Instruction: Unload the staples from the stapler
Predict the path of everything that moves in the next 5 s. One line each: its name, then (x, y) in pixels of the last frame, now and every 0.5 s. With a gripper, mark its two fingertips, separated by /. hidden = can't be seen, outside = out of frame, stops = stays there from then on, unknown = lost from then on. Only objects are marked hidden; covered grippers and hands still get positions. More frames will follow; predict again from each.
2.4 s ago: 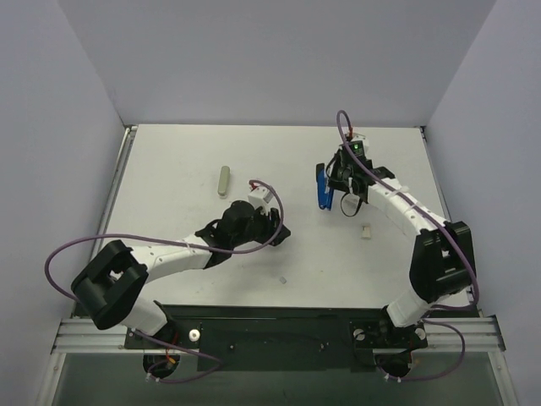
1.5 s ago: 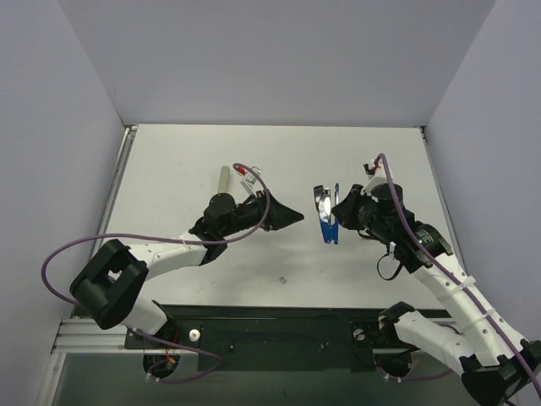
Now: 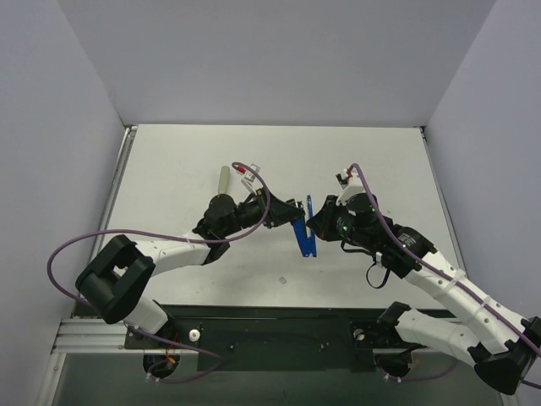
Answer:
blue stapler: (304, 228) (307, 241) (310, 254) (310, 277) (308, 290) (306, 292) (304, 295) (304, 295) (306, 287) (307, 275) (308, 266)
robot's left gripper: (301, 211)/(304, 210) (300, 218)/(304, 218) (310, 235)/(312, 239) (316, 265)/(315, 273) (315, 277)/(313, 285) (315, 277)/(312, 286) (313, 280)/(310, 289) (311, 275)/(309, 285) (311, 267)/(310, 277) (312, 255)/(313, 265) (314, 247)/(317, 256)
robot's right gripper: (307, 222)/(310, 222) (319, 219)/(332, 217) (318, 222)/(330, 217) (314, 243)/(323, 233) (314, 269)/(320, 257) (308, 281)/(313, 270) (308, 281)/(310, 276) (314, 283)/(315, 279) (318, 283)/(322, 274) (325, 259)/(333, 250) (315, 238)/(317, 237)

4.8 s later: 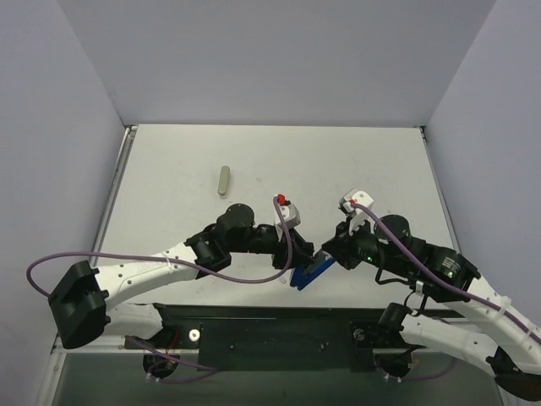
blue stapler: (309, 269) (308, 263) (306, 258) (303, 256) (296, 253) (296, 249) (294, 244) (286, 233) (278, 228) (287, 222) (292, 213)
robot's left gripper: (313, 251)/(315, 260) (313, 244)/(316, 253) (309, 235)/(314, 244) (306, 235)/(311, 243) (302, 222)/(308, 229) (301, 206)/(308, 212) (299, 199)/(307, 204) (303, 176)/(312, 181) (298, 170)/(307, 174) stops
robot's right gripper: (321, 245)/(323, 244) (316, 233)/(318, 231) (313, 237)/(315, 237) (316, 237)/(318, 237) (310, 236)/(312, 236) (297, 240)/(298, 239) (293, 236)/(294, 236) (286, 230)/(288, 230) (277, 226)/(279, 226) (289, 219)/(291, 219) (308, 221)/(310, 221)

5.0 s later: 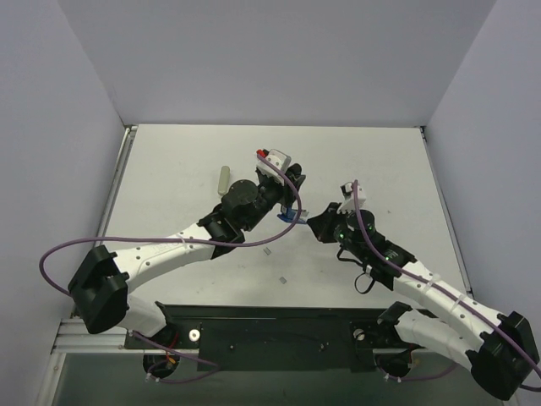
blue stapler: (292, 213) (292, 212) (294, 209) (297, 202) (297, 201) (298, 222) (298, 248) (299, 265) (301, 266) (310, 254) (287, 209)
robot's left gripper: (295, 169)/(304, 174) (294, 167)/(303, 172) (292, 165)/(301, 170) (289, 165)/(298, 170) (294, 183)/(302, 188) (297, 205)/(304, 211) (302, 230)/(305, 238) (308, 248)/(309, 256) (306, 262)/(306, 268) (311, 243)/(313, 252) (286, 197)/(293, 201)
robot's right gripper: (308, 220)/(309, 220) (304, 242)/(305, 242) (299, 233)/(301, 234) (306, 207)/(308, 208) (308, 198)/(309, 198) (317, 214)/(318, 213) (315, 243)/(316, 242) (301, 258)/(302, 257) (303, 270)/(304, 269) (314, 250)/(316, 249) (337, 228)/(339, 228)

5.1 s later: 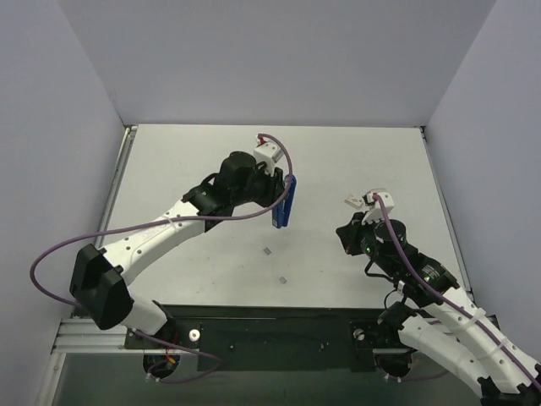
blue stapler: (283, 201) (260, 184) (250, 181) (245, 183) (244, 181) hidden hidden hidden (244, 181) stops
robot's left gripper: (280, 190)/(288, 194) (252, 175)/(261, 177) (247, 170)/(255, 171) (243, 173)/(251, 174) (238, 166)/(252, 169) (245, 159)/(260, 163) (253, 205)/(266, 208) (259, 235)/(271, 240) (267, 242)/(278, 248) (271, 247)/(282, 253) (271, 247)/(282, 254)
robot's right gripper: (336, 229)/(338, 229) (329, 232)/(330, 232) (325, 233)/(327, 233) (323, 235)/(325, 235) (322, 235)/(327, 235) (314, 243)/(320, 242) (312, 246)/(322, 244) (343, 222)/(359, 226) (357, 223)/(375, 229) stops

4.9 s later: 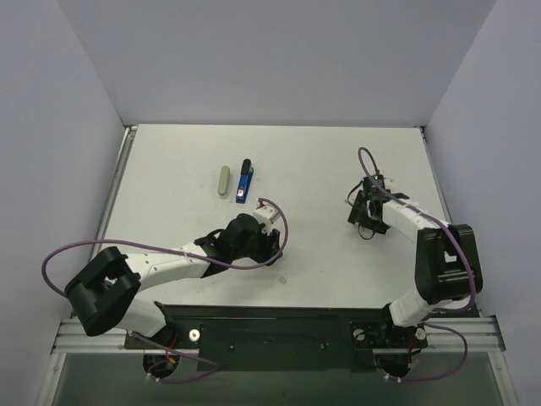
small white staple tray: hidden hidden (350, 229) (328, 232) (303, 252) (298, 255) stops
robot's left gripper: (271, 247)/(282, 254) (271, 247)/(282, 254) (271, 247)/(282, 254) (271, 247)/(282, 254) (267, 243)/(278, 250) (257, 236)/(268, 243) (234, 228)/(247, 232) stops
robot's right gripper: (355, 223)/(373, 230) (352, 225)/(367, 230) (349, 225)/(356, 227) (323, 226)/(330, 226) (296, 249)/(303, 245) (294, 253)/(306, 245) (277, 247)/(289, 239) (261, 254)/(271, 246) (261, 254)/(269, 248) (264, 251)/(267, 249) (266, 251)/(269, 249)

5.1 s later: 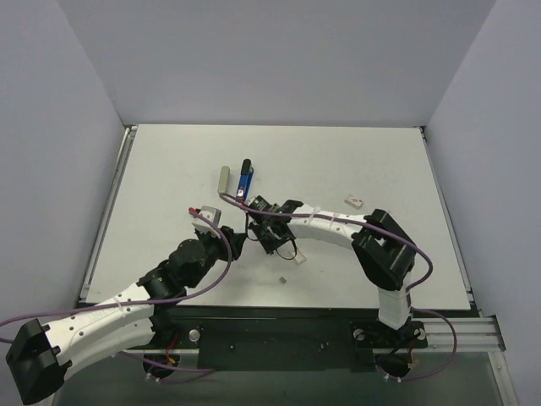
robot's right gripper: (268, 250)/(271, 248) (287, 259)/(290, 257) (290, 265)/(293, 264) (295, 264)/(298, 263) (301, 254)/(305, 254) (305, 248)/(309, 247) (304, 242)/(308, 241) (300, 240)/(304, 239) stops

